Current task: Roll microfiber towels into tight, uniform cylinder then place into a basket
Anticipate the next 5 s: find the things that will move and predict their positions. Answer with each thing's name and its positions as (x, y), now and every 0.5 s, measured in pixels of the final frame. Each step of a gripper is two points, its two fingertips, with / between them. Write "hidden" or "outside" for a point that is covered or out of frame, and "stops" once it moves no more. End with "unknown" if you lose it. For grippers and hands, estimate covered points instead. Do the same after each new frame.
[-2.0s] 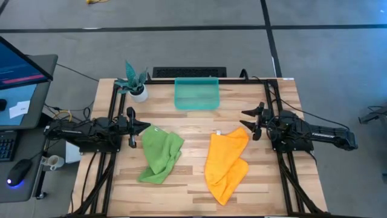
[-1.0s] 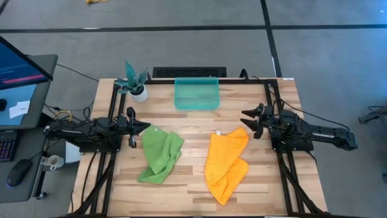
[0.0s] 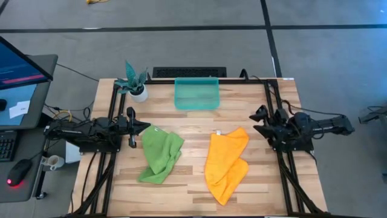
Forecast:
orange microfiber towel: (226, 163) (226, 163) (226, 163) (226, 163) (226, 163) (226, 163) (225, 163) (225, 163) (223, 162) (221, 160) (218, 160)
robot's right gripper: (254, 128)/(249, 118) (249, 136)/(244, 124) (225, 132)/(226, 121) (217, 129)/(219, 119) (214, 130)/(216, 119) (213, 139)/(213, 129) (212, 140)/(213, 130) (209, 141)/(210, 132) (210, 138)/(211, 134) (207, 137)/(207, 136) (198, 134)/(198, 133)

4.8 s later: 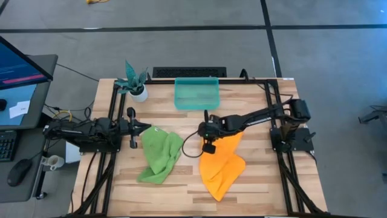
orange microfiber towel: (221, 160) (213, 158) (208, 155) (205, 153) (204, 153) (204, 153) (204, 153) (204, 153) (204, 155) (205, 155) (207, 153)
robot's left gripper: (152, 125)/(152, 126) (152, 125)/(152, 129) (152, 123)/(152, 128) (156, 122)/(156, 127) (164, 123)/(165, 128) (175, 130)/(175, 135) (180, 132)/(180, 137) (188, 135)/(188, 140) (190, 144)/(190, 148) (188, 155)/(186, 160) (185, 161)/(182, 165)
robot's right gripper: (203, 135)/(203, 135) (190, 129)/(190, 128) (188, 124)/(188, 124) (187, 125)/(187, 125) (184, 126)/(184, 126) (183, 126)/(183, 126) (182, 126)/(182, 125) (183, 126)/(183, 126) (191, 131)/(191, 131) (196, 127)/(196, 127) (203, 120)/(203, 120)

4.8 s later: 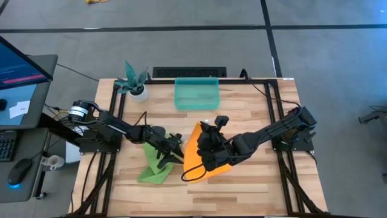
robot's left gripper: (186, 159)/(184, 163) (183, 160)/(180, 164) (187, 146)/(186, 151) (185, 139)/(185, 144) (180, 134)/(180, 140) (185, 135)/(186, 140) (185, 138)/(185, 143) (181, 149)/(181, 153) (182, 155)/(180, 160) (180, 164)/(178, 169) (182, 161)/(180, 166)

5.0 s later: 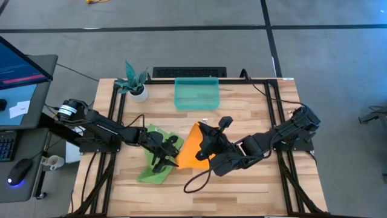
orange microfiber towel: (200, 150) (201, 149) (201, 148) (204, 149) (202, 150) (204, 144) (207, 135) (208, 124) (210, 116) (212, 138) (214, 151)
robot's left gripper: (182, 161)/(180, 166) (180, 162)/(178, 167) (183, 154)/(182, 156) (184, 150)/(184, 150) (177, 139)/(177, 139) (178, 126)/(178, 126) (178, 116)/(178, 116) (185, 96)/(185, 96) (183, 111)/(183, 111) (176, 151)/(176, 151) (179, 167)/(179, 167)
robot's right gripper: (199, 122)/(199, 122) (200, 121)/(200, 121) (200, 121)/(201, 121) (204, 127)/(204, 126) (216, 141)/(217, 140) (231, 132)/(232, 132) (232, 130)/(232, 130) (233, 109)/(234, 109) (241, 114)/(242, 113) (245, 151)/(245, 151) (254, 166)/(254, 166)

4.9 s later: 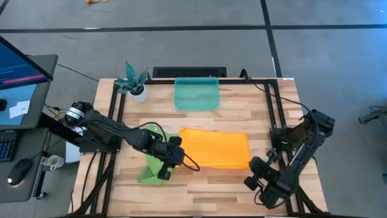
orange microfiber towel: (213, 150) (218, 157) (215, 164) (216, 165) (216, 167) (216, 163) (216, 155) (218, 141) (222, 121) (224, 114) (222, 129)
robot's left gripper: (179, 166)/(179, 166) (183, 169)/(183, 169) (174, 180)/(174, 180) (174, 181)/(174, 181) (173, 182)/(173, 182) (178, 159)/(178, 159) (178, 139)/(178, 139) (179, 121)/(179, 121) (184, 98)/(184, 98) (188, 106)/(188, 106) (184, 136)/(184, 136)
robot's right gripper: (252, 164)/(252, 164) (261, 170)/(262, 170) (257, 184)/(257, 183) (253, 186)/(254, 185) (252, 189)/(252, 189) (252, 165)/(252, 165) (242, 150)/(242, 149) (249, 128)/(249, 128) (254, 111)/(255, 110) (258, 111)/(259, 111) (257, 138)/(257, 137)

